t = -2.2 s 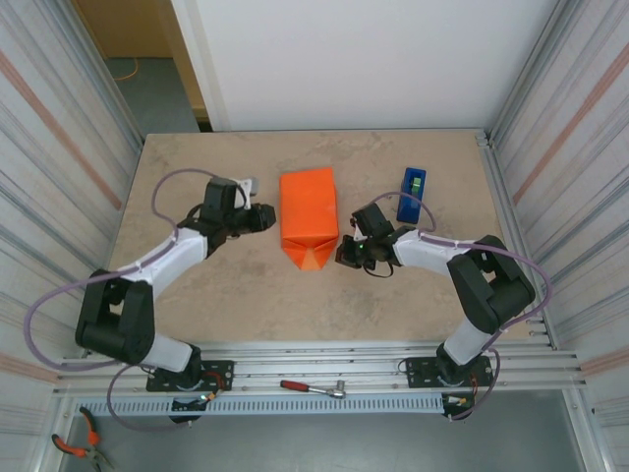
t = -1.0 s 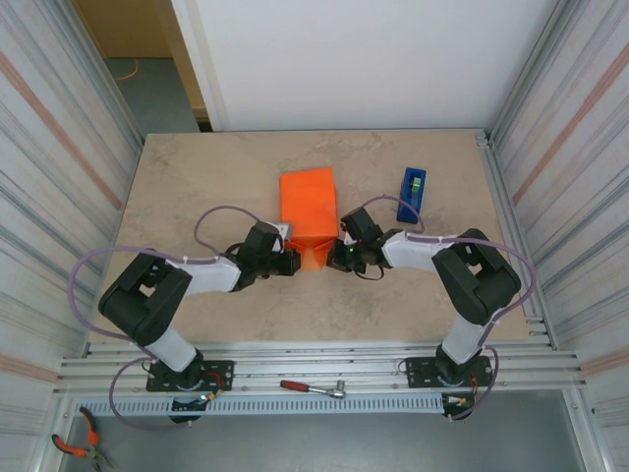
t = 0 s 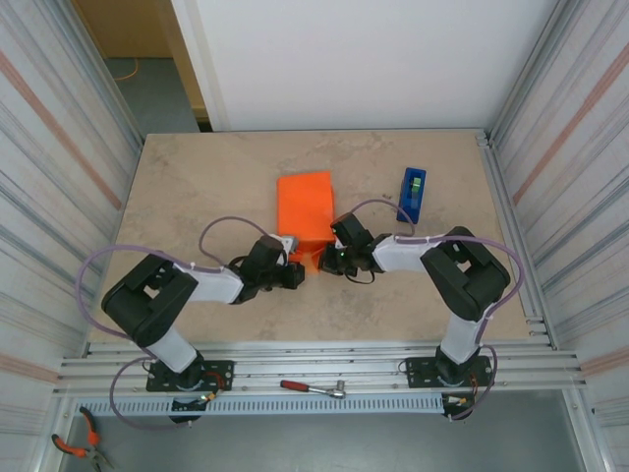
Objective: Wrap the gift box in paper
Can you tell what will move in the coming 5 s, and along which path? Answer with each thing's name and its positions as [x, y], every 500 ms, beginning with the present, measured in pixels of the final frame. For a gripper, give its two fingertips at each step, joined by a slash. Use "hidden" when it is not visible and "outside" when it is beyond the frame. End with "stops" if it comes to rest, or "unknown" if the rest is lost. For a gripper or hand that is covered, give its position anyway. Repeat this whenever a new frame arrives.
robot's left gripper: [303, 271]/[305, 272] [290, 218]/[295, 218] [298, 217]/[303, 218] [299, 224]/[303, 224] [270, 203]/[289, 201] [277, 212]/[292, 208] [283, 218]/[299, 215] [262, 209]/[287, 208] [251, 238]/[278, 235] [255, 239]/[283, 238] [257, 243]/[285, 243]
robot's right gripper: [320, 265]/[321, 265] [331, 261]/[331, 261] [324, 258]/[325, 258] [321, 245]/[322, 246] [342, 227]/[358, 236] [330, 215]/[340, 221] [332, 220]/[346, 228] [341, 251]/[353, 256] [325, 269]/[340, 275] [326, 272]/[339, 276] [324, 270]/[334, 274]

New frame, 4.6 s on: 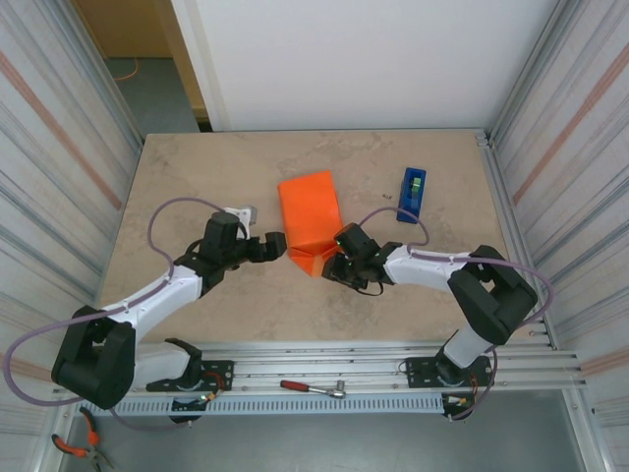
robot's left gripper: [255, 240]/[283, 239] [257, 241]/[286, 242] [260, 240]/[288, 242] [262, 241]/[290, 244] [263, 242]/[291, 245] [263, 255]/[289, 256] [281, 275]/[300, 280] [303, 284]/[311, 286] [314, 267]/[321, 269] [318, 248]/[324, 250] [317, 249]/[324, 251]
robot's right gripper: [327, 273]/[339, 277] [324, 269]/[333, 273] [326, 271]/[334, 274] [328, 271]/[333, 273] [330, 271]/[330, 271] [327, 263]/[328, 263] [326, 258]/[326, 258] [325, 253]/[325, 254] [325, 252]/[327, 253] [341, 260]/[341, 260] [326, 260]/[326, 261]

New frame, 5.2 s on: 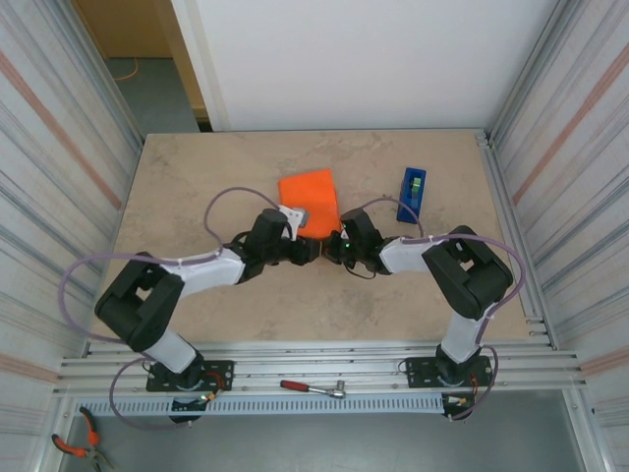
robot's left gripper: [309, 242]/[320, 246] [278, 196]/[303, 208] [294, 205]/[312, 231] [296, 213]/[311, 244] [294, 214]/[309, 244] [295, 214]/[307, 238] stops
robot's right gripper: [320, 248]/[320, 249] [321, 244]/[321, 244] [321, 241]/[321, 242] [321, 241]/[322, 241] [321, 241]/[322, 241] [321, 241]/[322, 241] [346, 220]/[352, 225] [433, 181]/[439, 191] [426, 188]/[429, 196] [417, 190]/[420, 198] [416, 194]/[418, 198]

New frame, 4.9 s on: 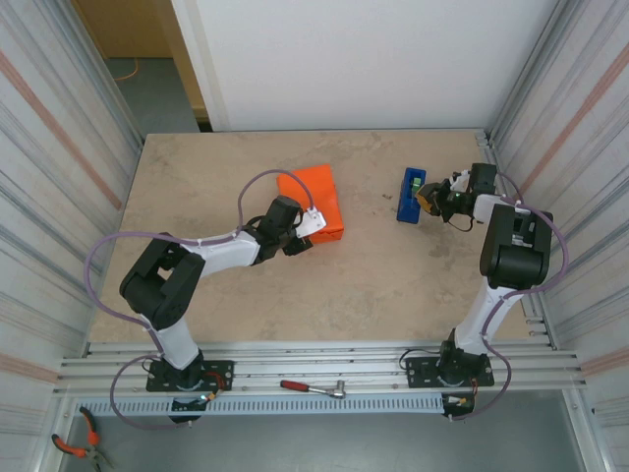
robot's right gripper: [416, 194]/[418, 199] [417, 195]/[417, 197] [415, 191]/[417, 196] [415, 196]/[415, 196] [417, 188]/[417, 188] [415, 194]/[415, 195] [411, 205]/[411, 206] [412, 203]/[412, 204] [411, 207]/[411, 208] stops

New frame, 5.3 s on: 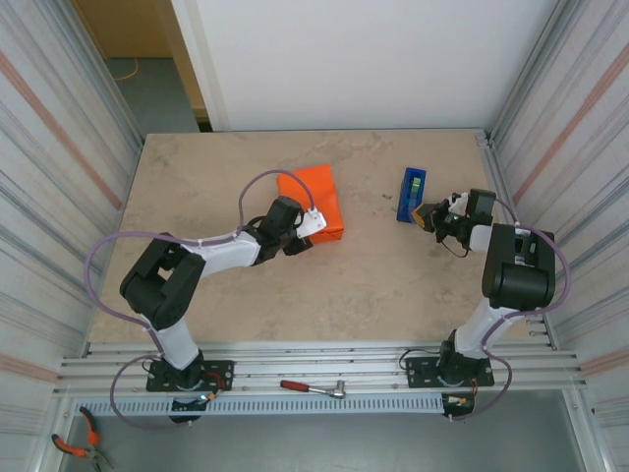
robot's right gripper: [413, 211]/[413, 212] [412, 212]/[412, 213] [412, 212]/[412, 212] [411, 214]/[412, 223] [419, 206]/[422, 216] [420, 191]/[423, 198] [413, 194]/[416, 201] [414, 198]/[414, 199] [414, 196]/[414, 197] [409, 201]/[410, 201] [409, 213]/[409, 213]

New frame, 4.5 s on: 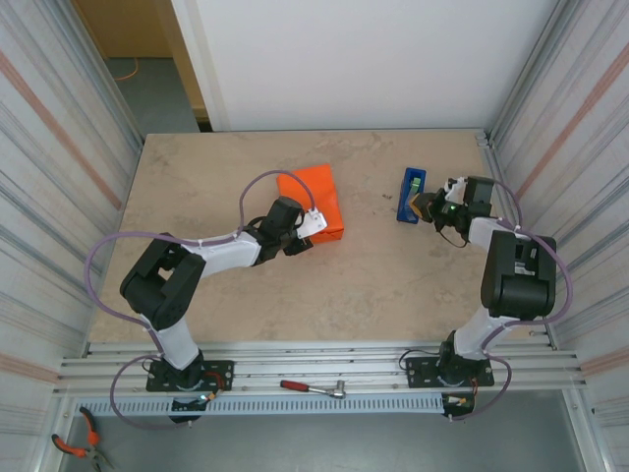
strip of clear tape: [411, 203] [411, 205] [411, 208] [411, 211] [412, 212] [413, 212] [409, 213] [401, 211] [380, 200] [350, 205] [339, 219]
robot's right gripper: [409, 201]/[410, 201] [409, 213]/[409, 214] [410, 214]/[410, 215] [410, 215]/[410, 215] [412, 215]/[412, 216] [414, 215]/[414, 215] [409, 215]/[409, 215] [399, 214]/[399, 215] [376, 204]/[376, 204] [353, 206]/[354, 209] [343, 219]/[343, 220]

